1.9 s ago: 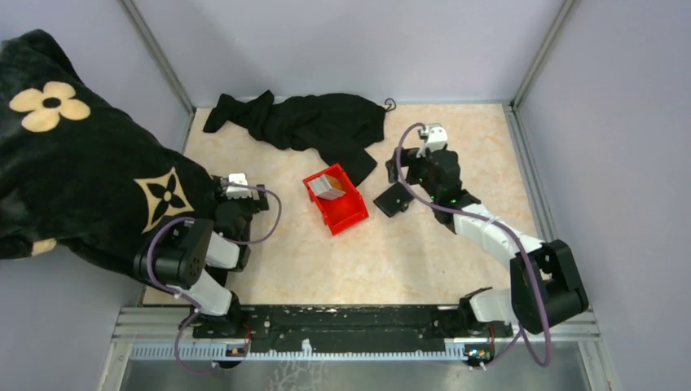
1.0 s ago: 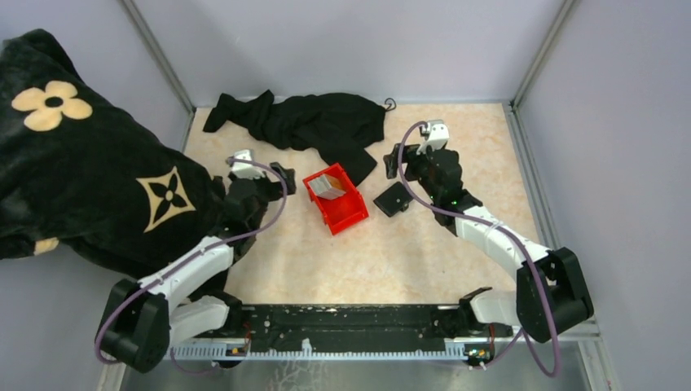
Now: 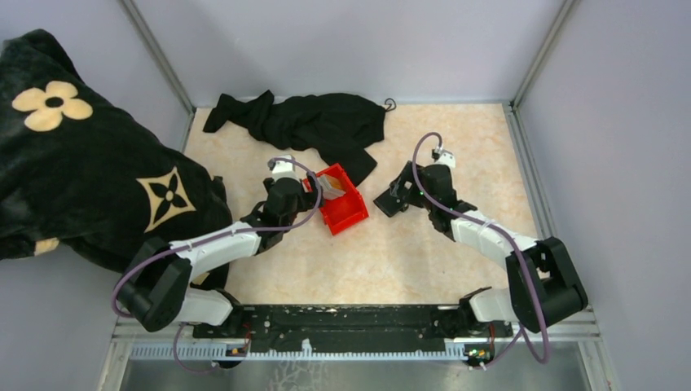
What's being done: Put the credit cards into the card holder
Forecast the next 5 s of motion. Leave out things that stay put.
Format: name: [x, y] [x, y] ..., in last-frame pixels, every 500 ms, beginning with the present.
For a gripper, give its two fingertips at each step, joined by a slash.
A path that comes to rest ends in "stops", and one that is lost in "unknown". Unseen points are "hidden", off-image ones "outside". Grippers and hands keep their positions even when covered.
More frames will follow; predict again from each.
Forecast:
robot's left gripper: [293, 191]/[321, 187] [294, 191]/[321, 187] [288, 194]/[314, 185] [285, 200]/[308, 188] [283, 205]/[307, 193] [282, 207]/[305, 194] stops
robot's right gripper: [393, 183]/[415, 191] [390, 185]/[409, 192] [353, 171]/[372, 168] [329, 181]/[345, 172] [321, 185]/[335, 176] [318, 187]/[329, 180] [319, 186]/[327, 181] [318, 188]/[323, 184] stops

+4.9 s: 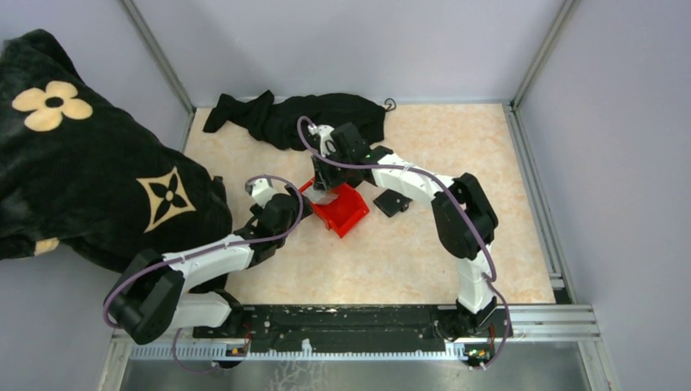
gold credit card with black stripe: hidden [328, 184] [337, 172] [347, 188] [358, 206] [358, 210] [354, 209] [356, 206] [360, 202] [365, 198] [367, 192]
robot's left gripper: [283, 212]/[306, 198] [283, 212]/[306, 198] [282, 192]/[308, 184] [314, 175]/[337, 187] [342, 184]/[357, 202] [346, 197]/[353, 208] [350, 207]/[350, 207] [352, 201]/[352, 201] [357, 196]/[357, 196] [362, 198]/[362, 198] [363, 193]/[364, 193]
robot's right gripper: [313, 188]/[318, 185] [322, 179]/[324, 178] [335, 161]/[335, 161] [349, 174]/[349, 174] [362, 199]/[362, 199] [361, 197]/[361, 197] [359, 195]/[359, 195] [361, 192]/[370, 187] [368, 196]/[378, 192] [366, 194]/[373, 191] [367, 193]/[367, 193]

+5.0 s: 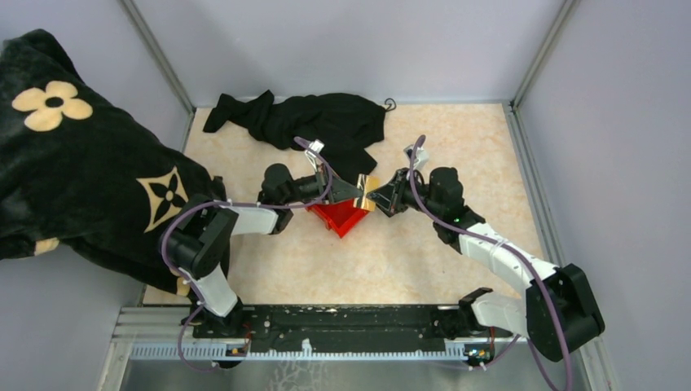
gold credit card with black stripe: [366, 192] [387, 191] [399, 199] [403, 199] [411, 204] [413, 209] stops
robot's left gripper: [363, 193]/[364, 193] [366, 176]/[371, 177] [374, 176]/[384, 176] [382, 170]/[391, 171] [384, 179]/[393, 180] [383, 185]/[392, 186] [385, 190]/[394, 191] [388, 198]/[397, 199] [379, 194]/[395, 195] [348, 206]/[365, 204] [323, 219]/[340, 214]
robot's right gripper: [367, 193]/[367, 193] [387, 191]/[387, 191] [399, 200]/[399, 200] [404, 199]/[404, 199] [412, 206]/[412, 206] [415, 214]/[415, 214] stops

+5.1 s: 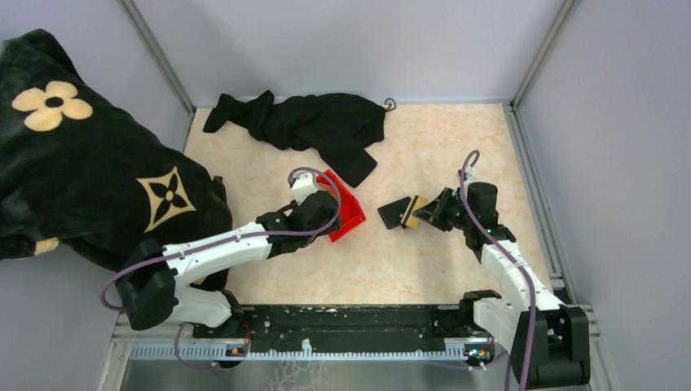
red plastic bin: [333, 205] [333, 205] [333, 205] [338, 204] [329, 196] [308, 184] [298, 178] stops
gold credit card with black stripe: [415, 212] [412, 212] [410, 212] [409, 212] [409, 212] [408, 213] [405, 214] [402, 223] [407, 233] [408, 237] [409, 231]
stack of grey cards: hidden [324, 192] [325, 192] [334, 192] [326, 186] [302, 175] [292, 170] stops
robot's left gripper: [322, 221]/[339, 216] [317, 225]/[336, 220] [310, 220]/[326, 215] [321, 204]/[323, 204] [310, 195]/[313, 194] [282, 186]/[284, 185] [279, 186]/[285, 179] [281, 184]/[294, 172] [315, 177]/[334, 173] [359, 177]/[375, 182] [372, 181]/[387, 187]
robot's right gripper: [414, 212]/[414, 212] [413, 211]/[413, 211] [409, 212]/[409, 212] [408, 213]/[408, 213] [408, 213]/[408, 213] [407, 213]/[407, 213] [404, 215]/[404, 215] [399, 225]/[399, 225] [405, 234]/[405, 234] [406, 236]/[406, 236] [407, 227]/[407, 227]

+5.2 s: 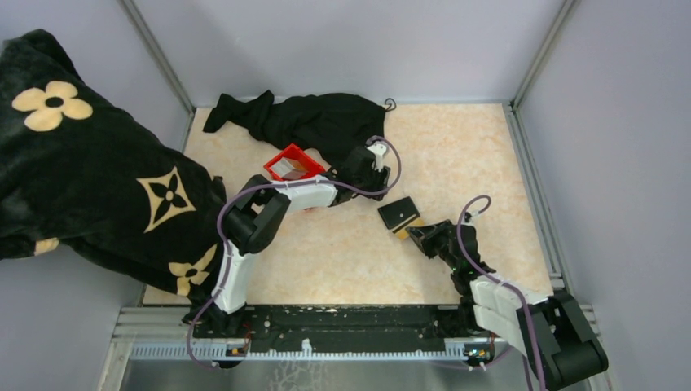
robot's left gripper: [373, 185]/[387, 191] [375, 185]/[389, 191] [373, 194]/[385, 199] [374, 200]/[386, 205] [378, 207]/[389, 211] [372, 205]/[385, 209] [371, 193]/[384, 196] [374, 192]/[385, 194] [378, 193]/[385, 195] [381, 196]/[387, 198] [383, 198]/[388, 199]

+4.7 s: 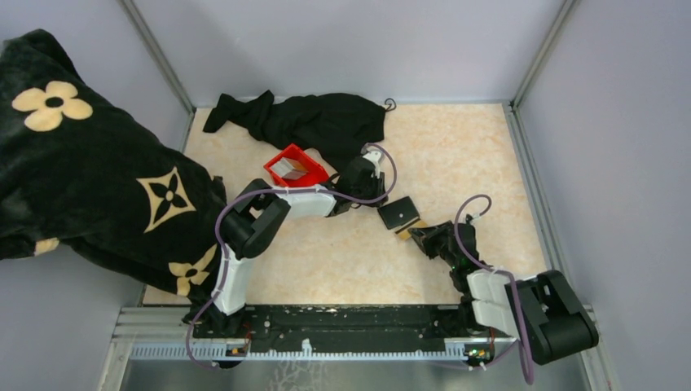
robot's left gripper: [382, 197]/[388, 199] [384, 199]/[388, 200] [384, 200]/[389, 201] [385, 200]/[389, 202] [385, 201]/[389, 202] [384, 202]/[389, 203] [384, 203]/[389, 204] [384, 203]/[389, 204] [386, 204]/[390, 205] [386, 207]/[390, 208] [386, 213]/[390, 214]

